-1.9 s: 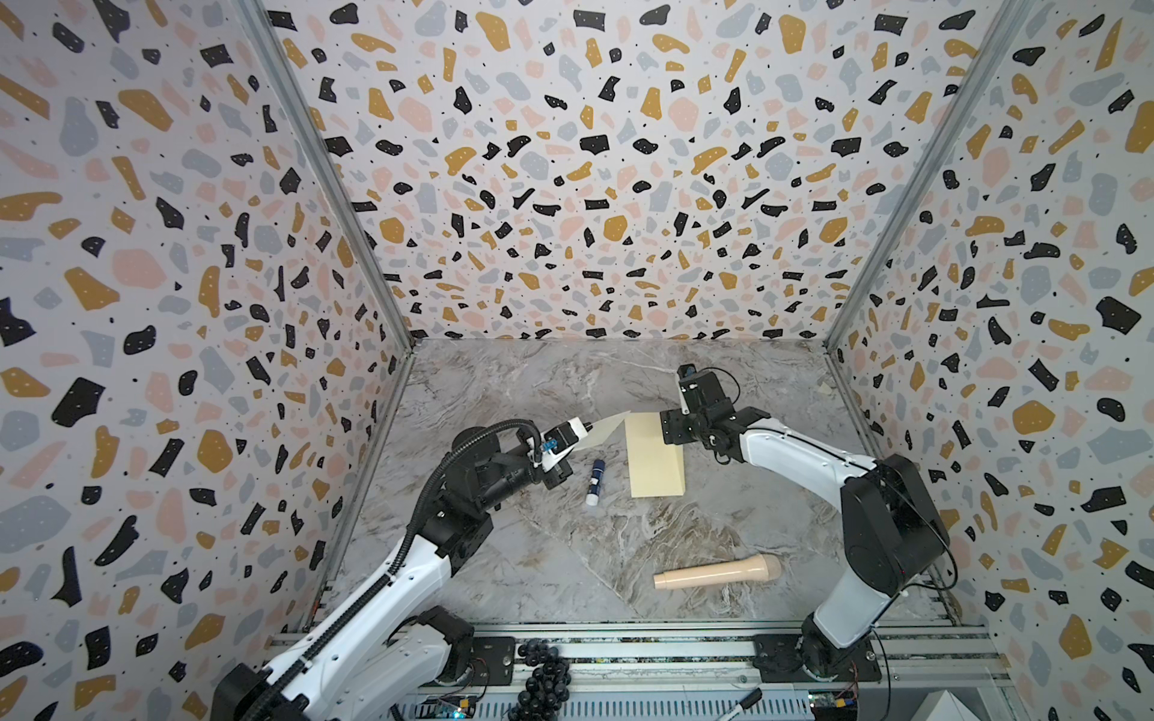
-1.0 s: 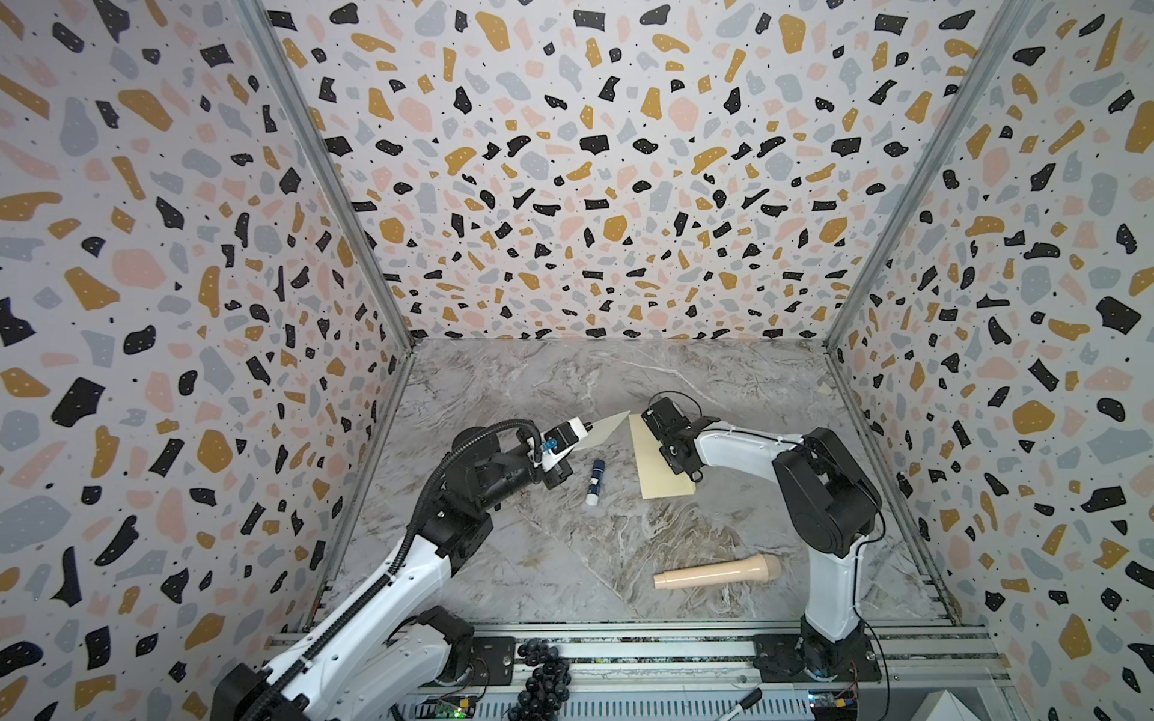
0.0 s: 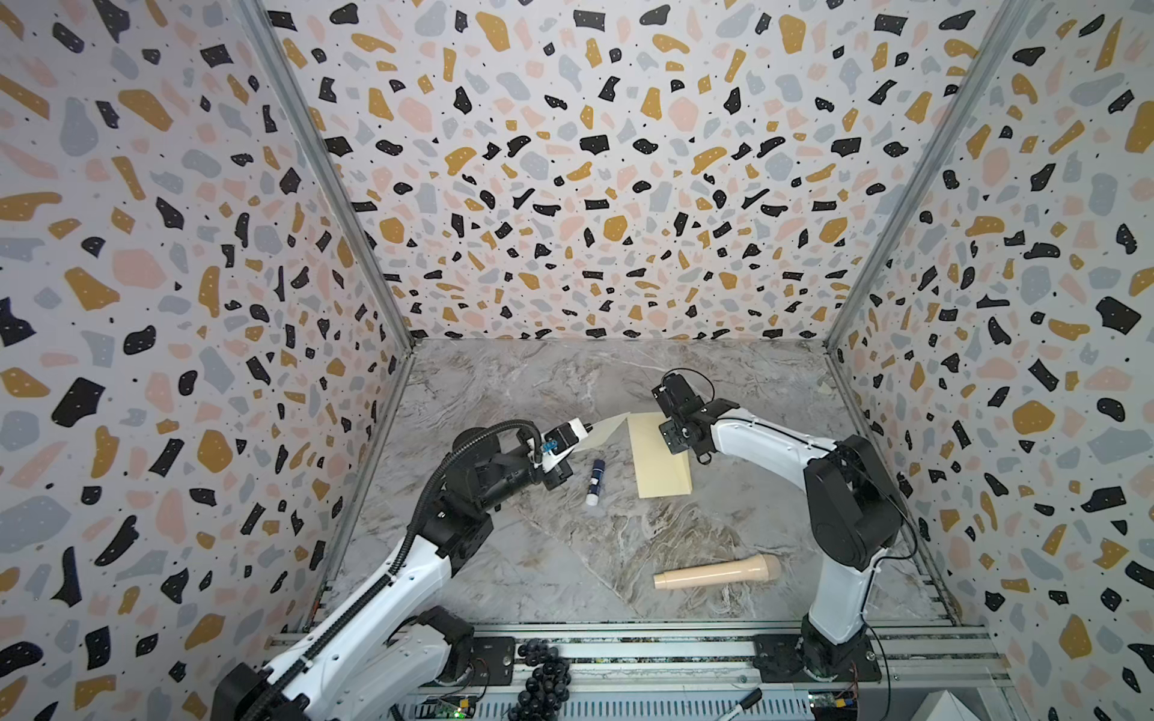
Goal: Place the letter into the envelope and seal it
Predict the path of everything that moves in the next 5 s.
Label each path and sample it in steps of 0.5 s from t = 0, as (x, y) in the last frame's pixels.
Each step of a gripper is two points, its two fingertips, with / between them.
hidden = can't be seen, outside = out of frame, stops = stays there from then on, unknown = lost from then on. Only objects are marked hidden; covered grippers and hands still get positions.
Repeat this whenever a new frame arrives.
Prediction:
white folded letter: (599, 431) (599, 431) (599, 431) (602, 424) (604, 395) (610, 377) (613, 374) (613, 374) (620, 382) (637, 400) (640, 415)
robot's left gripper: (589, 427)/(590, 428) (590, 428)/(590, 428) (590, 428)/(590, 428) (589, 415)/(589, 416) (572, 379)/(573, 379) (573, 363)/(573, 363) (574, 359)/(574, 359) (579, 363)/(579, 363) (578, 371)/(593, 371) (598, 369)/(624, 400) (621, 399)/(632, 419)
robot's right gripper: (679, 433)/(712, 418) (688, 445)/(719, 428) (690, 451)/(721, 435) (685, 447)/(719, 433) (673, 387)/(710, 380) (662, 389)/(669, 392) (647, 380)/(645, 387) (638, 372)/(637, 373) (638, 369)/(638, 369) (654, 380)/(654, 380) (652, 409)/(652, 408)

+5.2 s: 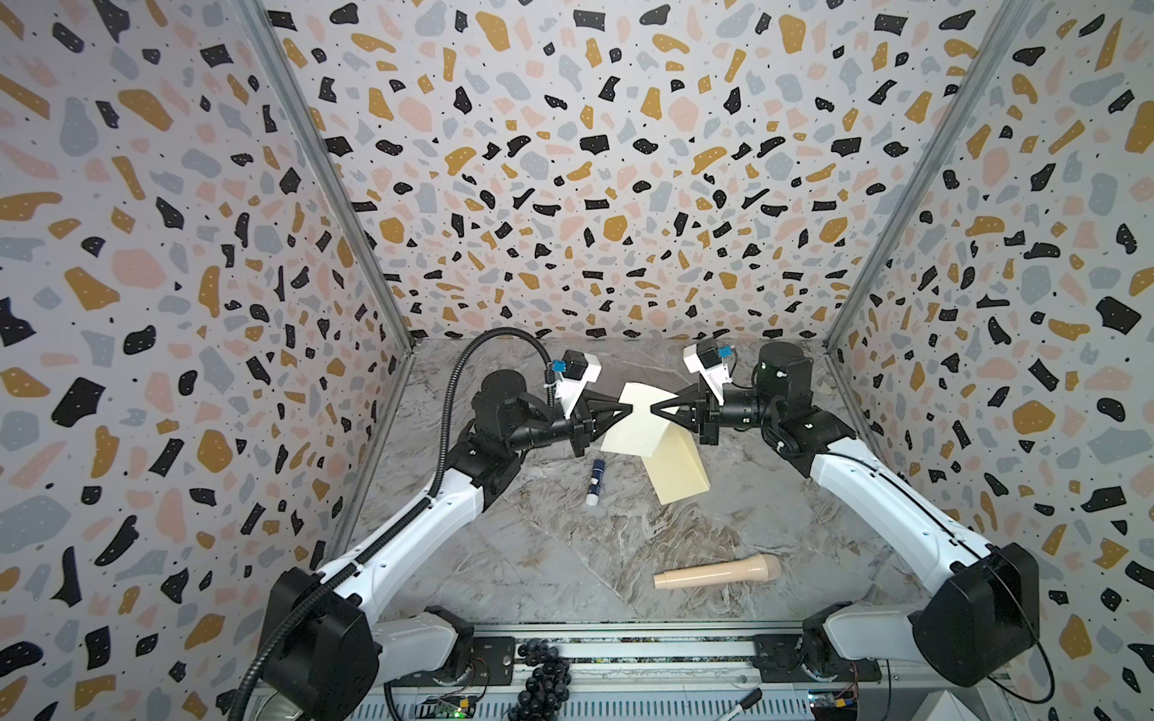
white folded letter: (638, 420) (637, 393) (633, 377) (633, 380) (660, 364) (680, 382) (679, 406) (684, 417) (689, 424) stops
robot's left gripper: (629, 406)/(631, 409) (622, 381)/(622, 381) (615, 366)/(615, 366) (615, 371)/(615, 371) (609, 376)/(625, 387) (622, 417)/(644, 423) (647, 441)/(660, 442) (651, 459)/(658, 459) stops
robot's right gripper: (652, 408)/(652, 407) (655, 408)/(658, 396) (651, 410)/(651, 395) (643, 396)/(643, 393) (664, 376)/(664, 376) (690, 393)/(690, 393) (687, 420)/(687, 420) (691, 426)/(692, 426) (696, 433)/(696, 433) (699, 436)/(699, 436) (697, 443)/(697, 442)

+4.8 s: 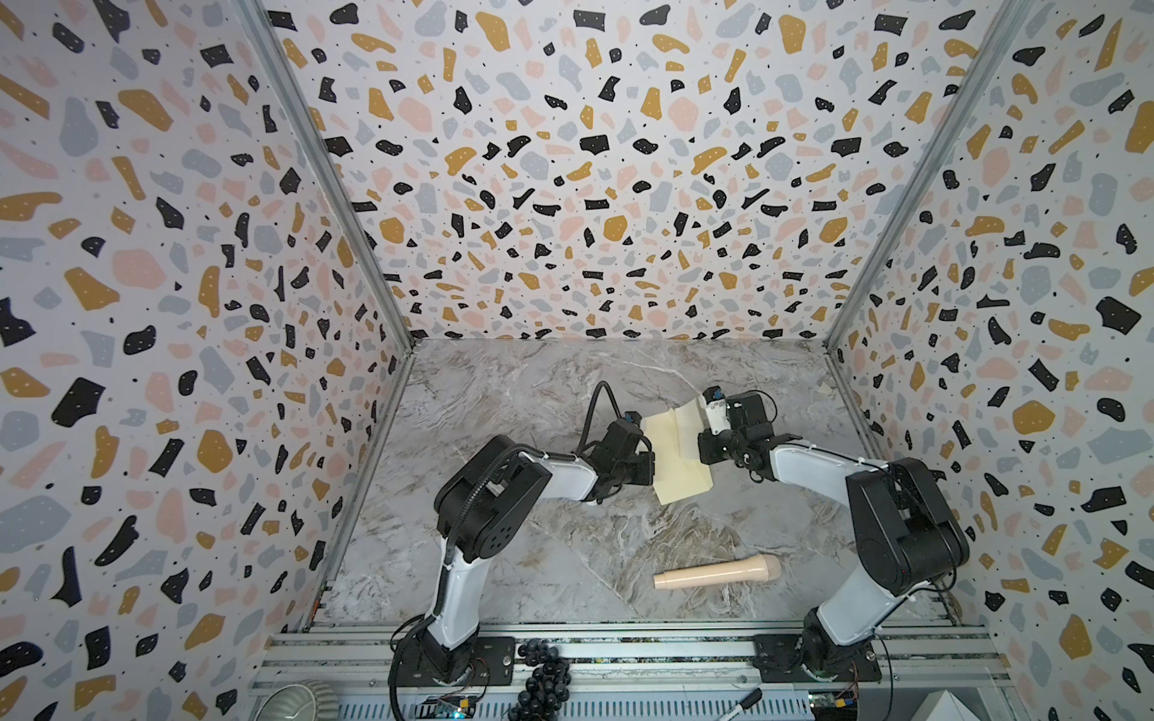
robot's left gripper: (653, 467)/(653, 467) (653, 467)/(653, 467) (653, 466)/(653, 466) (652, 466)/(653, 466) (651, 466)/(652, 466) (648, 464)/(651, 465) (646, 438)/(662, 440) (642, 447)/(657, 448) (638, 457)/(647, 458) stops
robot's right gripper: (698, 440)/(699, 440) (695, 452)/(695, 452) (692, 457)/(693, 457) (686, 457)/(686, 457) (681, 458)/(684, 457) (677, 450)/(694, 446) (678, 439)/(698, 434) (673, 444)/(694, 440) (671, 447)/(693, 444) stops

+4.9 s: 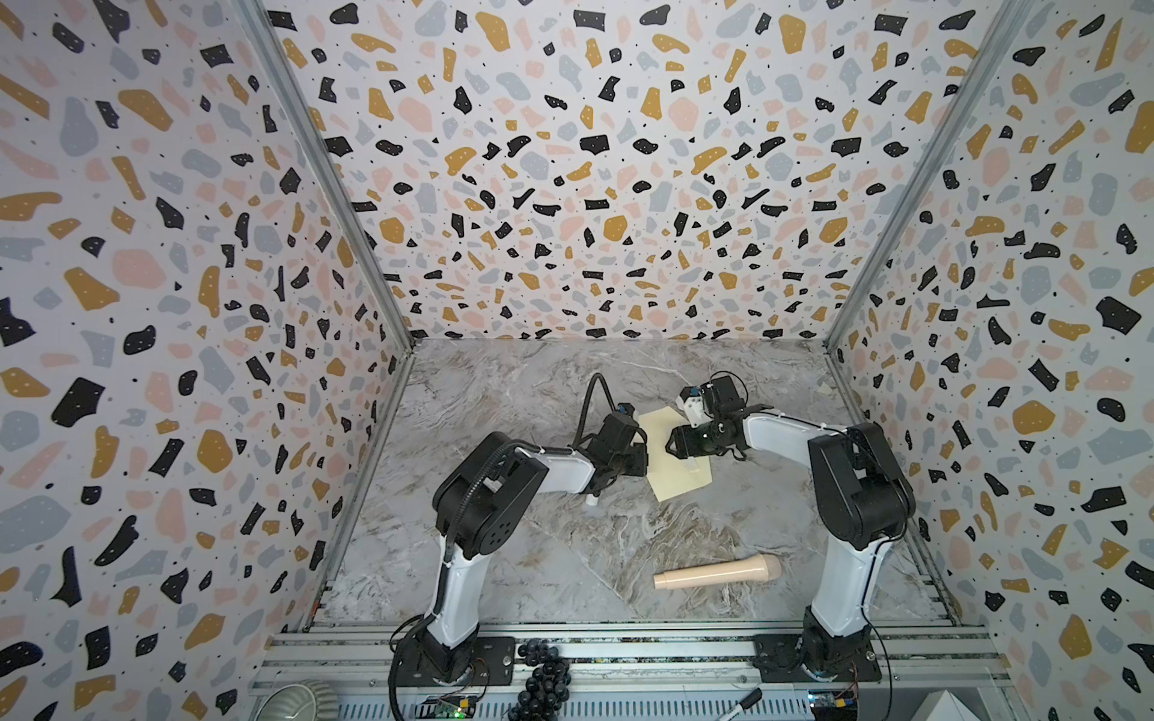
robot's left gripper: (640, 456)/(647, 457) (640, 456)/(647, 456) (640, 455)/(647, 456) (639, 454)/(646, 455) (635, 433)/(653, 435) (606, 384)/(633, 390) (560, 386)/(608, 397) (537, 398)/(586, 406) (557, 436)/(597, 445) (570, 457)/(602, 465) (580, 472)/(604, 479)
robot's right gripper: (665, 449)/(685, 447) (660, 450)/(679, 448) (657, 450)/(674, 449) (655, 451)/(672, 451) (667, 406)/(688, 403) (693, 400)/(725, 397) (721, 404)/(756, 408) (716, 403)/(749, 405) (689, 408)/(724, 406) (678, 429)/(705, 425) (681, 436)/(688, 435)

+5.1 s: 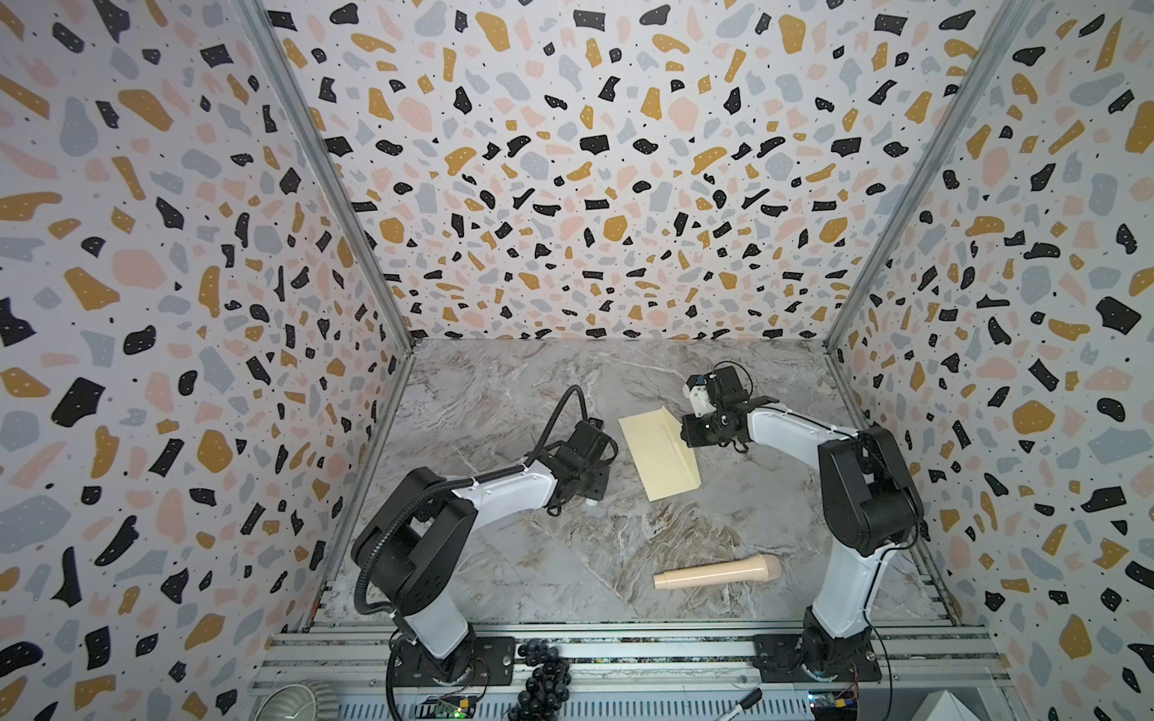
blue and white glue stick: (595, 483) hidden hidden (606, 435) (607, 429) (599, 431) (597, 433) (600, 434) (614, 438) stops
dark blue glue cap: hidden hidden hidden (612, 420) (616, 413) (611, 413) (612, 415) (617, 416) (637, 408) (657, 384) (673, 364)
robot's left gripper: (581, 474)/(603, 480) (584, 479)/(601, 484) (589, 482)/(597, 484) (601, 428)/(610, 432) (602, 427)/(609, 433) (596, 423)/(604, 431) (597, 425)/(604, 432) (603, 426)/(610, 434) (622, 425)/(628, 434) (625, 427)/(631, 436) (621, 435)/(628, 443)
robot's right gripper: (682, 435)/(687, 435) (692, 434)/(695, 435) (686, 429)/(703, 431) (686, 382)/(712, 382) (632, 378)/(651, 365) (612, 412)/(625, 402) (609, 416)/(614, 412) (616, 413)/(621, 409) (635, 413)/(638, 407) (647, 402)/(650, 396) (685, 357)/(693, 353)

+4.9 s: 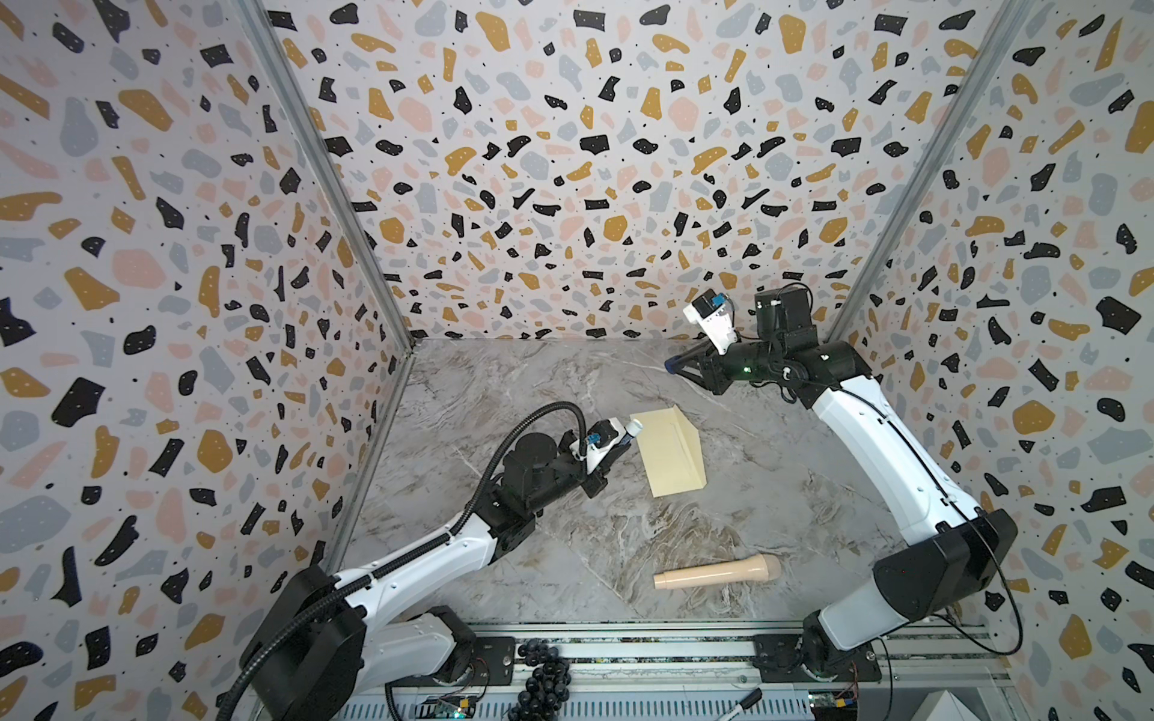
blue and white glue stick: (620, 440) (620, 437) (620, 433) (620, 433) (620, 433) (620, 433) (616, 416) (621, 403) stops
dark blue glue cap: (673, 364) hidden hidden hidden hidden hidden (738, 409) (738, 409) hidden hidden hidden
robot's left gripper: (622, 436)/(628, 445) (621, 434)/(628, 442) (620, 429)/(627, 438) (620, 429)/(627, 437) (620, 429)/(627, 438) (620, 429)/(627, 438) (614, 415)/(622, 423) (622, 398)/(630, 405) (629, 398)/(636, 406) stops
robot's right gripper: (671, 367)/(678, 361) (718, 372)/(728, 369) (734, 387)/(744, 386) (735, 406)/(744, 405) (735, 409)/(744, 408) (724, 414)/(751, 412) (733, 375)/(770, 375) (703, 367)/(737, 355) (641, 401)/(658, 369) (626, 398)/(635, 381) (626, 393)/(630, 385)

